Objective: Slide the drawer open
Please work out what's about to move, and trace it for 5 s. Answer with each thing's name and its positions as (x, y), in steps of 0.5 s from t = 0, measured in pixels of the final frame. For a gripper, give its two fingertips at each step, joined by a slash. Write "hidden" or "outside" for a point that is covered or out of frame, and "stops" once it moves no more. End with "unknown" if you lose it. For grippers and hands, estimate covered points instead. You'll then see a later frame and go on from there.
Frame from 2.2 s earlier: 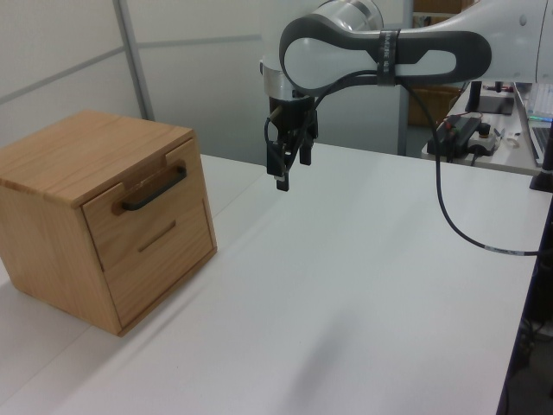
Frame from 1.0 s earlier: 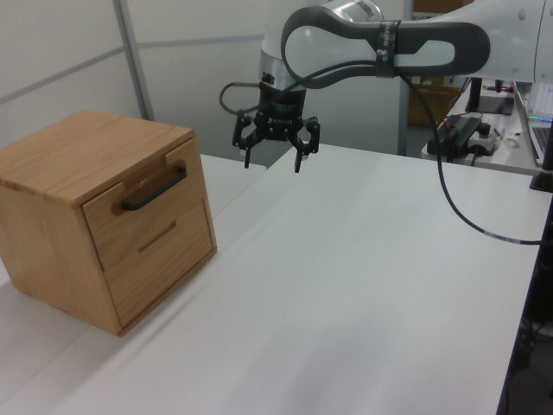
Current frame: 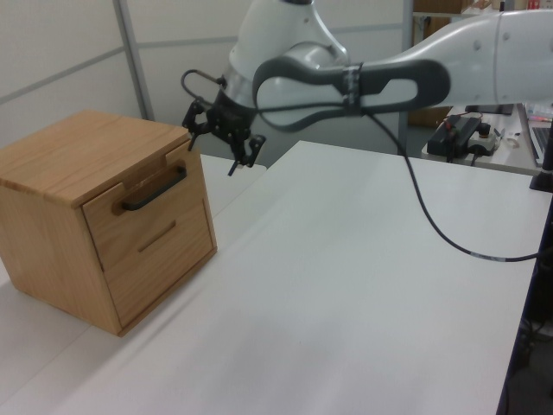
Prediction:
wooden drawer with black handle: (106, 190) (106, 190) (106, 190) (108, 191) (113, 192) (120, 194) (141, 199) (169, 205) (185, 208) (198, 211) (204, 213)
gripper: (230, 173)/(193, 150) (207, 181)/(172, 157) (192, 197)/(159, 174) (182, 208)/(155, 191) (168, 210)/(161, 206) (168, 207)/(164, 205) (195, 213)/(191, 211) (226, 218)/(222, 216) (247, 221)/(243, 220) (261, 223)/(256, 222) (268, 226)/(264, 224)

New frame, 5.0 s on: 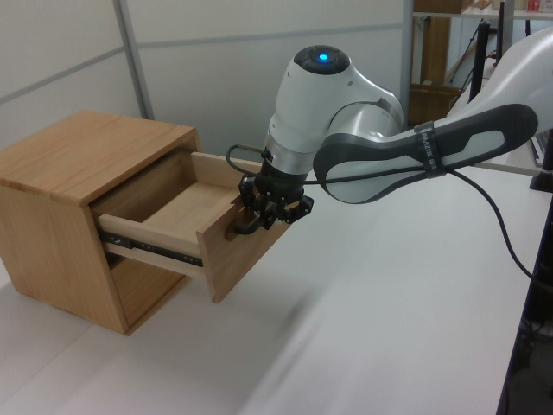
gripper: (268, 226)/(264, 224) (271, 228)/(265, 226) (290, 222)/(256, 211) (297, 216)/(249, 207) (315, 217)/(276, 235) (330, 199)/(305, 225) (331, 192)/(309, 219) (329, 187)/(306, 213) (332, 182)/(309, 209) stops

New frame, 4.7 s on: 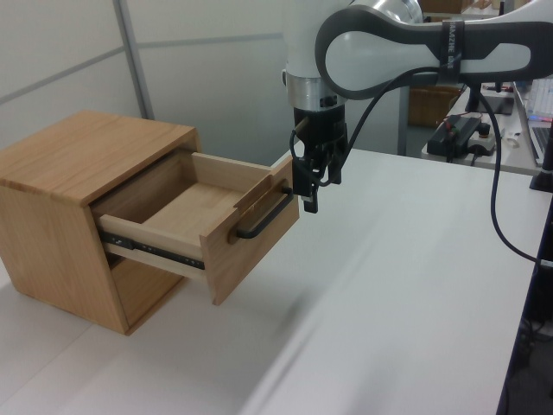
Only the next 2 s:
gripper: (334, 184)/(311, 210) (334, 182)/(312, 209) (331, 180)/(309, 206) (329, 177)/(306, 203) (326, 174)/(303, 200)

